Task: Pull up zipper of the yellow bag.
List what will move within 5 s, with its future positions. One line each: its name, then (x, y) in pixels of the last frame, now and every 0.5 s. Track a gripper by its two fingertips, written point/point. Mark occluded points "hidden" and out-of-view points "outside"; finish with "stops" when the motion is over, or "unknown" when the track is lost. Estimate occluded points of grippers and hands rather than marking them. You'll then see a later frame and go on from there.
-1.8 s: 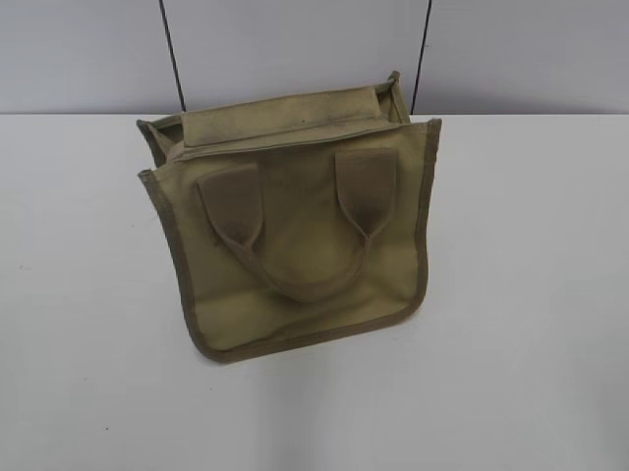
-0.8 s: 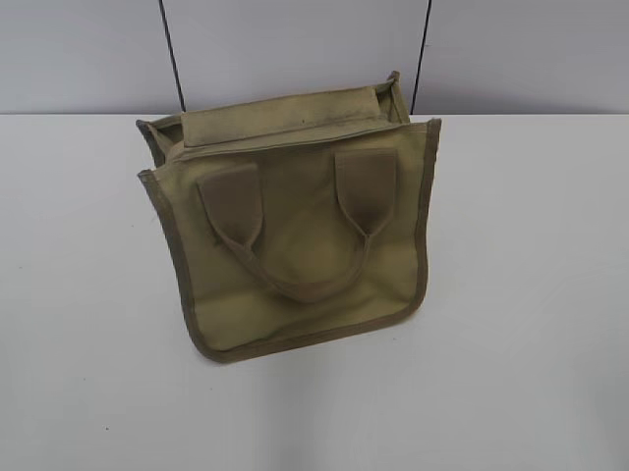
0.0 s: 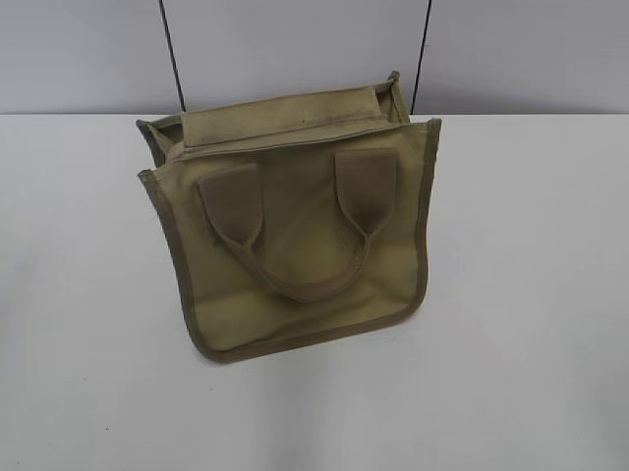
robot's left gripper: outside outside (95, 217)/(118, 227) (168, 219)/(185, 232) (186, 225)/(201, 237) (196, 220)/(202, 225) (184, 217)/(184, 218) (169, 202)/(169, 202) (141, 162)/(141, 162) (131, 159)/(131, 159) (130, 159)/(130, 159)
robot's right gripper: outside outside outside outside outside outside outside outside outside outside (459, 155)/(518, 147)

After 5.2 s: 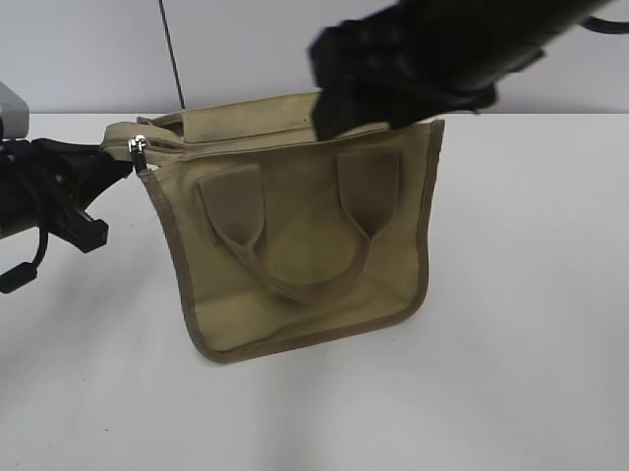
robot's right gripper: (317, 134)/(378, 125) (117, 136)/(186, 129) (96, 173)/(138, 170) (83, 138)/(130, 138) (115, 194)/(159, 189) (154, 182)/(162, 181) (151, 164)/(152, 164) (168, 141)/(168, 141) (200, 134)/(200, 134) (242, 107)/(242, 107) (303, 87)/(303, 87)

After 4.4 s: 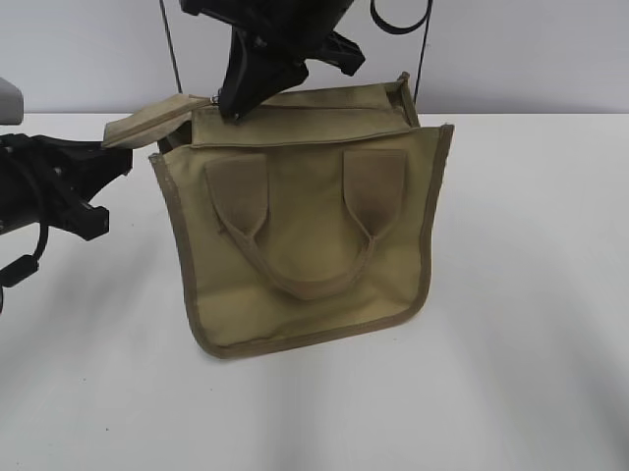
robot's left gripper: (125, 156)/(125, 156) (124, 160)/(124, 160) (121, 163)/(121, 163) (121, 164)/(121, 164) (99, 167)/(134, 183) (69, 274)/(109, 279) (20, 245)/(61, 250) outside outside outside outside
robot's right gripper: (231, 110)/(231, 110) (291, 96)/(291, 96) (377, 96)/(377, 96) (406, 92)/(406, 92) (376, 88)/(426, 84) outside (598, 107)/outside outside outside outside outside

